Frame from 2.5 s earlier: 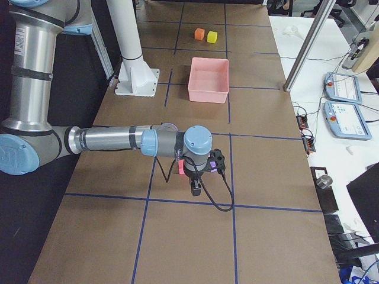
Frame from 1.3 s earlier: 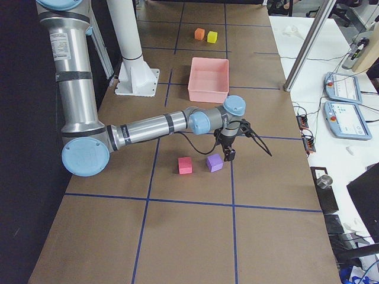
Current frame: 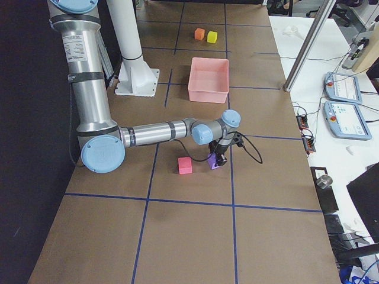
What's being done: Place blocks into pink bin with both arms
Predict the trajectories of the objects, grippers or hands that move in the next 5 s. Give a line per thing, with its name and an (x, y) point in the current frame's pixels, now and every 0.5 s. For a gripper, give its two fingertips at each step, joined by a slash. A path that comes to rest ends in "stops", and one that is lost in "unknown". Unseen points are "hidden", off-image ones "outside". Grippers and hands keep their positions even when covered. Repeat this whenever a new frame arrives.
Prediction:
purple block: (215, 162) (224, 128) (227, 98) (217, 73) (214, 71) (215, 81) (217, 90) (217, 93) (217, 93) (217, 93) hidden
robot's left gripper: outside outside outside outside outside/(205, 0) (215, 9)/(211, 13) (215, 23)/(212, 28) (213, 29)/(210, 35) (212, 33)/(209, 39) (212, 37)/(210, 40) (215, 36)/(213, 39)
robot's right gripper: (213, 154)/(217, 163) (226, 123)/(229, 131) (228, 88)/(227, 95) (217, 65)/(215, 71) (213, 61)/(210, 70) (217, 67)/(216, 77) (219, 75)/(219, 85) (218, 77)/(219, 88) (218, 79)/(218, 90) (218, 80)/(220, 91) (216, 93)/(219, 105)

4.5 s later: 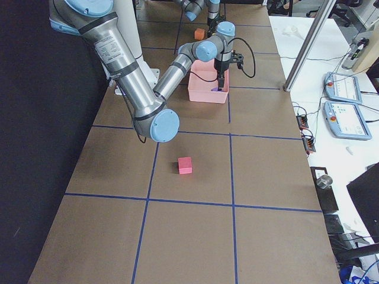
red block: (185, 166) (185, 166) (185, 166) (185, 166) (185, 166) (185, 166) (185, 166) (187, 161) (196, 139) (208, 99) (211, 73)
yellow block: hidden hidden (215, 43) (208, 63) (201, 83) stops
robot's left gripper: (212, 37)/(210, 40) (215, 36)/(213, 39) (217, 36)/(217, 40) (209, 48)/(209, 52) (205, 51)/(205, 57) (205, 50)/(205, 57) (204, 50)/(205, 56) (204, 50)/(205, 57) (204, 49)/(204, 55) (208, 42)/(205, 49) (211, 34)/(206, 40)
robot's right gripper: (218, 80)/(220, 91) (216, 93)/(219, 105) (206, 118)/(212, 132) (190, 140)/(196, 155) (189, 150)/(192, 167) (188, 151)/(190, 167) (184, 157)/(187, 172) (184, 159)/(186, 169) (196, 139)/(198, 148) (210, 97)/(211, 105) (212, 70)/(210, 77)

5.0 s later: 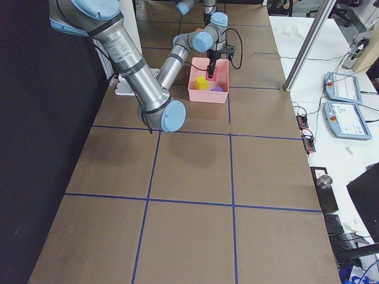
red block: (211, 73) (213, 72) (218, 79) stops
robot's left gripper: (211, 34)/(206, 40) (204, 28)/(199, 33) (200, 25)/(195, 30) (201, 24)/(196, 30) (201, 26)/(197, 31) (201, 27)/(198, 33) (202, 29)/(199, 35) (202, 30)/(199, 35) (201, 31)/(199, 35) (204, 27)/(201, 31) (209, 28)/(208, 32)
robot's right gripper: (212, 70)/(210, 77) (213, 62)/(211, 71) (213, 62)/(211, 71) (213, 63)/(211, 72) (212, 64)/(210, 73) (212, 66)/(210, 75) (211, 66)/(209, 76) (216, 69)/(215, 79) (226, 81)/(227, 92) (231, 105)/(237, 118) (219, 141)/(229, 157)

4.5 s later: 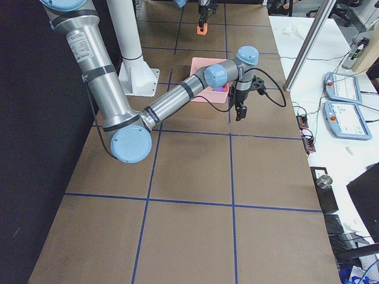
orange block: (202, 29) (202, 36) (203, 44) (205, 54) (209, 65) (212, 72) (215, 72) stops
robot's left gripper: (204, 27)/(201, 31) (209, 28)/(208, 32) (205, 42)/(205, 46) (205, 50)/(205, 55) (207, 46)/(206, 53) (217, 30)/(213, 37) (221, 4)/(217, 10) outside outside outside outside
robot's right gripper: (231, 105)/(237, 118) (219, 141)/(229, 157) (195, 170)/(205, 189) (188, 176)/(197, 195) (187, 178)/(194, 198) (187, 179)/(192, 201) (191, 177)/(194, 198) stops

